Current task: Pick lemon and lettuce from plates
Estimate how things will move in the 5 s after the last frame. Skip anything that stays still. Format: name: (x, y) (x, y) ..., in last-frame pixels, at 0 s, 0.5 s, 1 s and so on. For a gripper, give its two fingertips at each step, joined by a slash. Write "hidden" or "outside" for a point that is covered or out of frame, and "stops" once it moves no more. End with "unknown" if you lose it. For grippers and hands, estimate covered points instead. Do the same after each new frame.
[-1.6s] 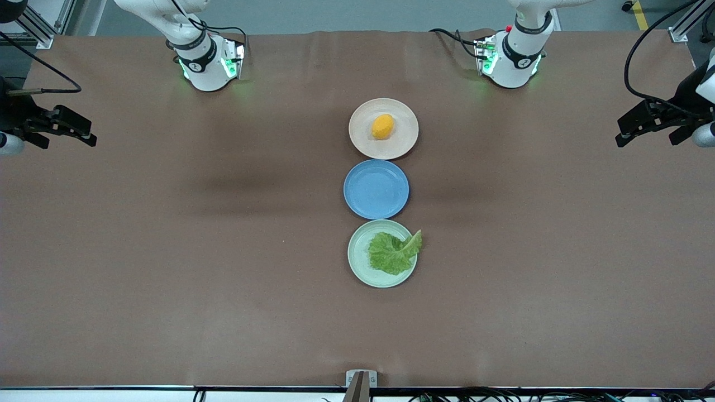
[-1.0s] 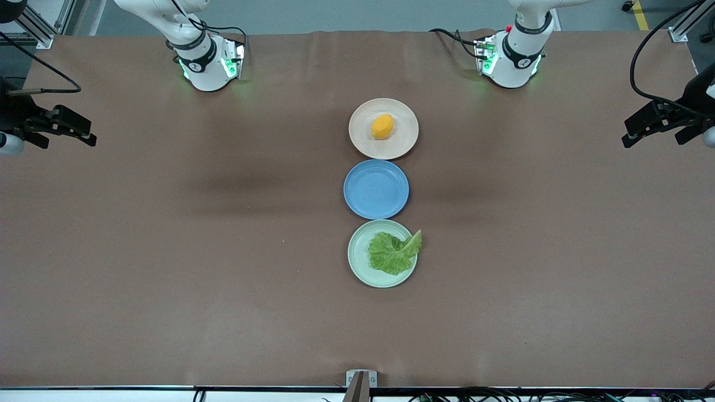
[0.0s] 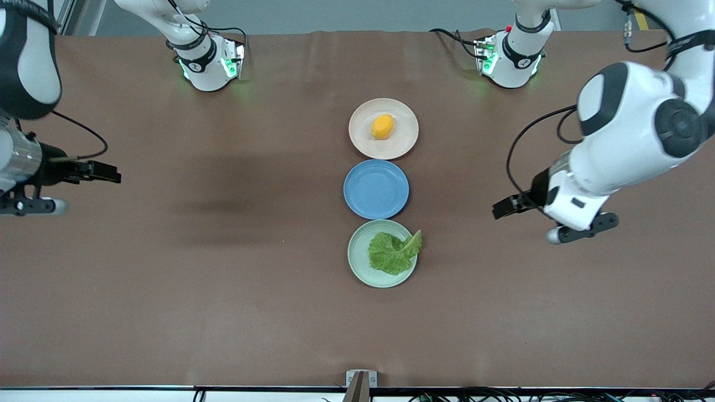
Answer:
yellow lemon: (382, 126) (382, 126) (382, 126) (382, 126) (382, 126) (382, 126) (382, 126) (382, 126) (382, 129) (364, 139) (288, 181)
robot's left gripper: (496, 215)/(530, 205) (438, 242)/(464, 222) (400, 265)/(417, 241) (381, 256)/(399, 235) (382, 257)/(401, 236) (380, 258)/(398, 237) (380, 257)/(396, 238) (381, 256)/(394, 242) (383, 253)/(390, 246) (384, 251)/(386, 250) (384, 241)/(385, 239)
robot's right gripper: (80, 180)/(118, 179) (129, 174)/(165, 181) (234, 143)/(266, 156) (318, 116)/(345, 130) (347, 121)/(371, 134) (360, 121)/(382, 135) (369, 115)/(392, 128) (372, 120)/(393, 132) (376, 126)/(391, 135) (352, 138)/(368, 148) (278, 183)/(298, 190)

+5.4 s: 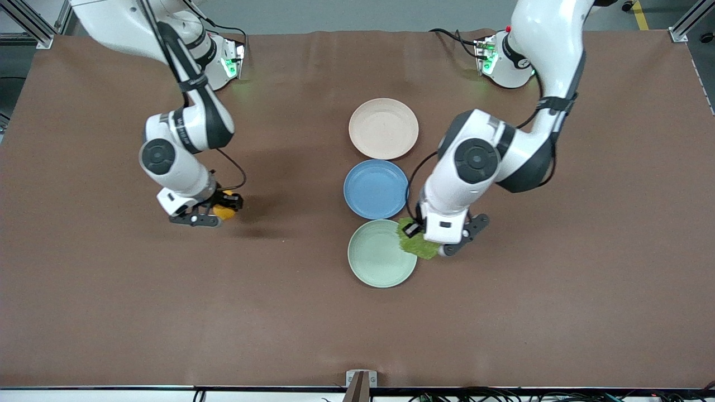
yellow lemon: (225, 208) (211, 211) (203, 214) stops
green lettuce leaf: (421, 238) (468, 232) (502, 226) (516, 220) stops
robot's left gripper: (414, 230)/(416, 228) (484, 231)/(486, 230) (495, 218)/(496, 217) (511, 213)/(513, 212) (514, 210)/(516, 209) (511, 218)/(523, 212) (534, 210)/(565, 204) (573, 180)/(610, 176) (595, 172)/(636, 168) (605, 180)/(647, 176) (611, 170)/(655, 166)
robot's right gripper: (217, 207)/(237, 208) (191, 212)/(210, 211) (196, 217)/(214, 214) (196, 219)/(214, 215) (193, 219)/(212, 216) (186, 221)/(213, 216) (162, 218)/(192, 217) (122, 205)/(158, 204) (87, 191)/(128, 190) (63, 188)/(105, 187) (55, 188)/(97, 188)

